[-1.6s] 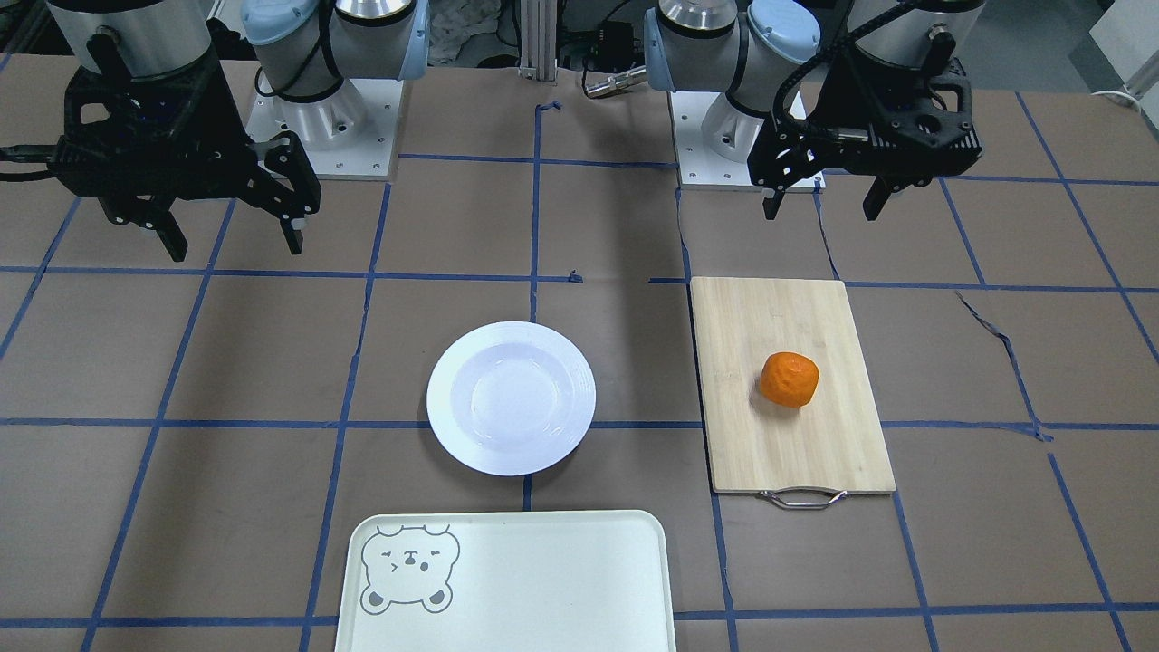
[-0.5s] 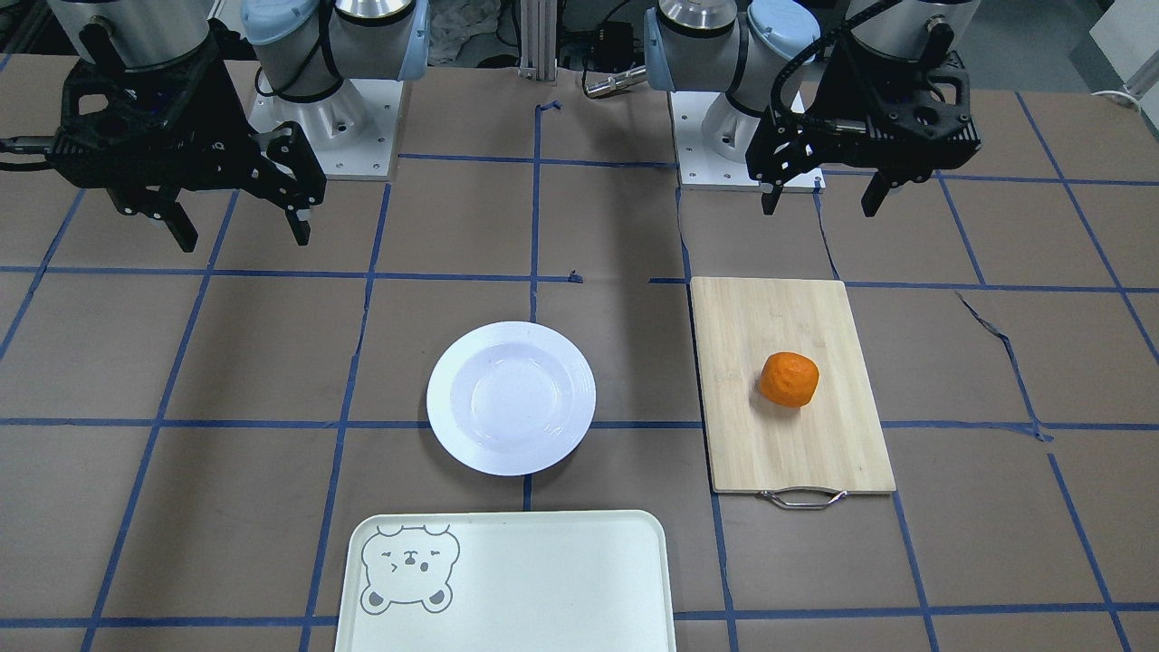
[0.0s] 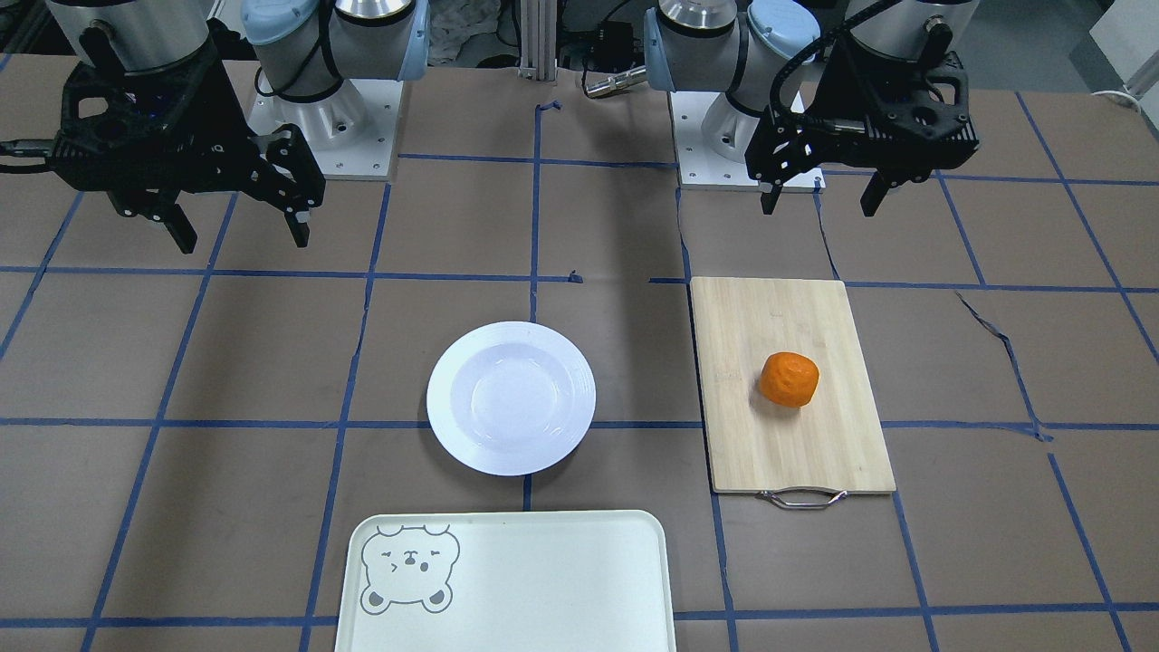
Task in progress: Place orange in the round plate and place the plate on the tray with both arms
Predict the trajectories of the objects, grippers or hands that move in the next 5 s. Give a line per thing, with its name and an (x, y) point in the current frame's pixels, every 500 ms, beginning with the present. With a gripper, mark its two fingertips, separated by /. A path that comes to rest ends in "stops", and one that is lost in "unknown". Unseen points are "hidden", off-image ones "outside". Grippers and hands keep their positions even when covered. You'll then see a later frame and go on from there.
orange: (788, 379) (788, 379) (788, 379) (786, 379) (783, 379) (754, 377) (708, 374) (635, 370) (534, 364) (526, 370) (520, 374)
robot's left gripper: (861, 209)/(770, 208) (857, 219)/(769, 219) (837, 284)/(761, 282) (831, 339)/(763, 333) (817, 364)/(756, 357) (812, 372)/(763, 367) (778, 369)/(729, 365) (650, 345)/(601, 342) (562, 348)/(514, 343) (549, 363)/(502, 357) (580, 368)/(512, 364)

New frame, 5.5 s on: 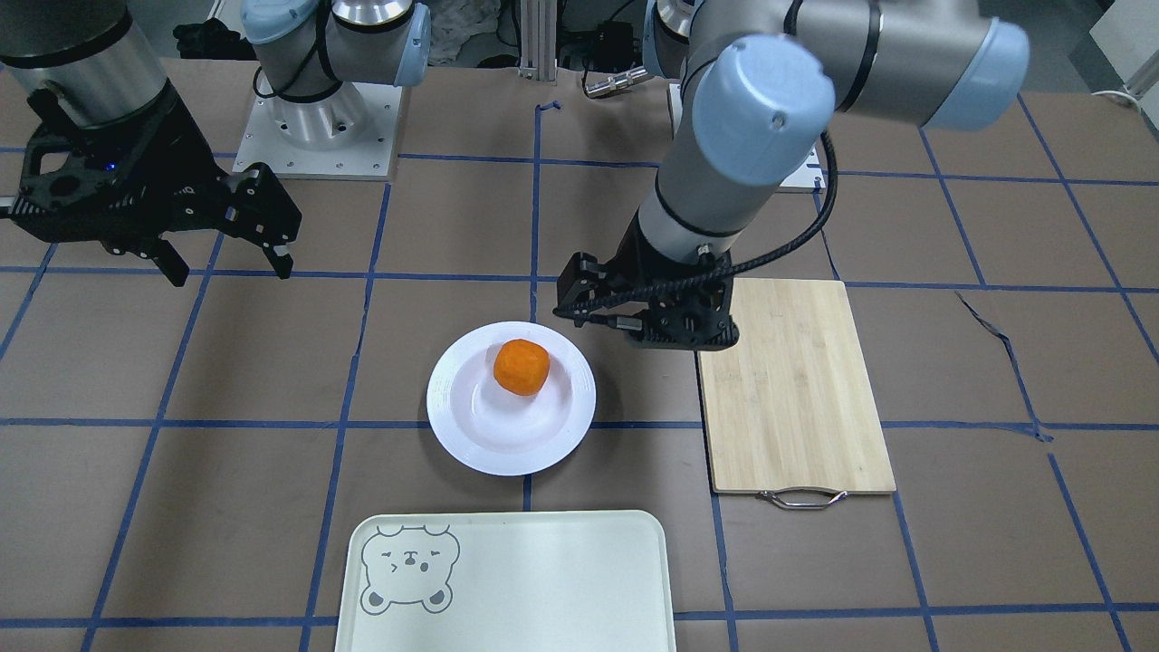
orange: (522, 366) (522, 366) (522, 366) (522, 366) (522, 366) (522, 366) (522, 366) (521, 366) (520, 366) (518, 366) (519, 411)
white round plate: (511, 397) (511, 397) (511, 397) (511, 397) (511, 397) (511, 397) (511, 397) (510, 397) (510, 398) (509, 398) (507, 442)
robot's left gripper: (663, 323)/(583, 320) (735, 236)/(646, 231) (780, 210)/(692, 210) (797, 224)/(709, 216) stops
robot's right gripper: (284, 274)/(188, 280) (331, 353)/(249, 360) (409, 375)/(346, 380) (459, 379)/(408, 385) (468, 385)/(416, 393) (476, 386)/(424, 394) (483, 385)/(436, 392) (479, 387)/(452, 391) (473, 390)/(457, 392) (466, 393)/(461, 393) (460, 410)/(456, 409)

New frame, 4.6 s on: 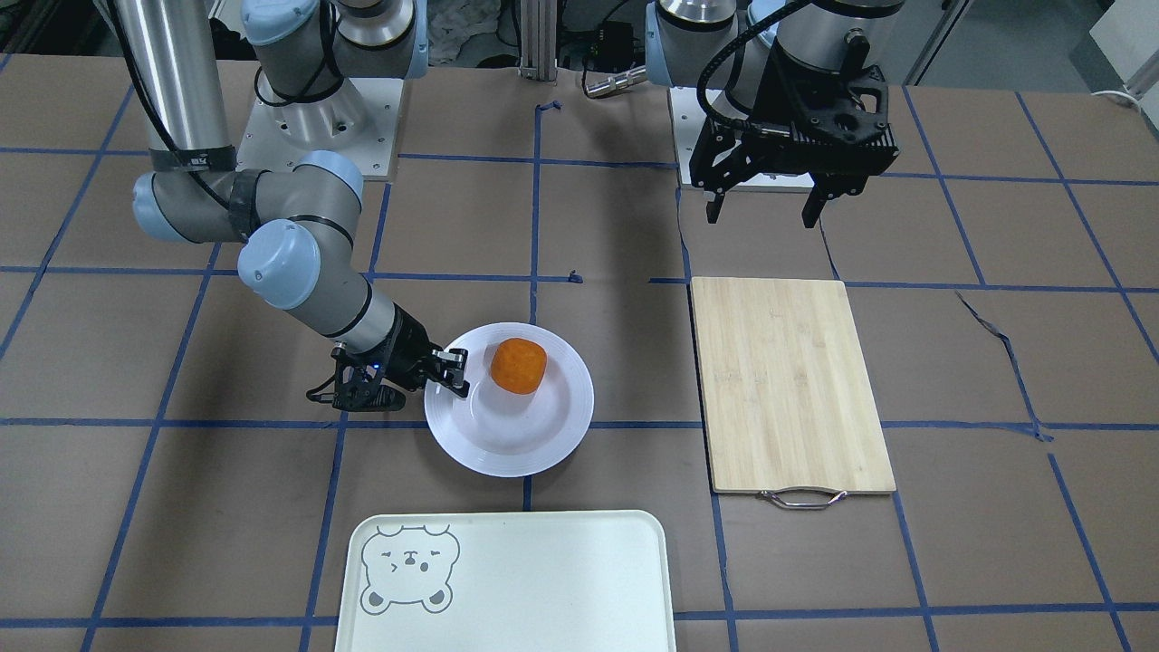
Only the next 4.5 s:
orange: (518, 366) (520, 431) (522, 496) (523, 553) (522, 588) (504, 609) (493, 614) stops
white round plate: (509, 398) (506, 461) (504, 524) (502, 578) (503, 605) (486, 620) (473, 623) stops
robot's right gripper: (465, 397)/(460, 397) (457, 415)/(454, 415) (457, 454)/(453, 453) (451, 589)/(447, 587) (452, 612)/(448, 611) (441, 610)/(430, 604) (327, 632)/(292, 620) (278, 563)/(189, 549) (334, 364)/(230, 356) (321, 281)/(214, 284)

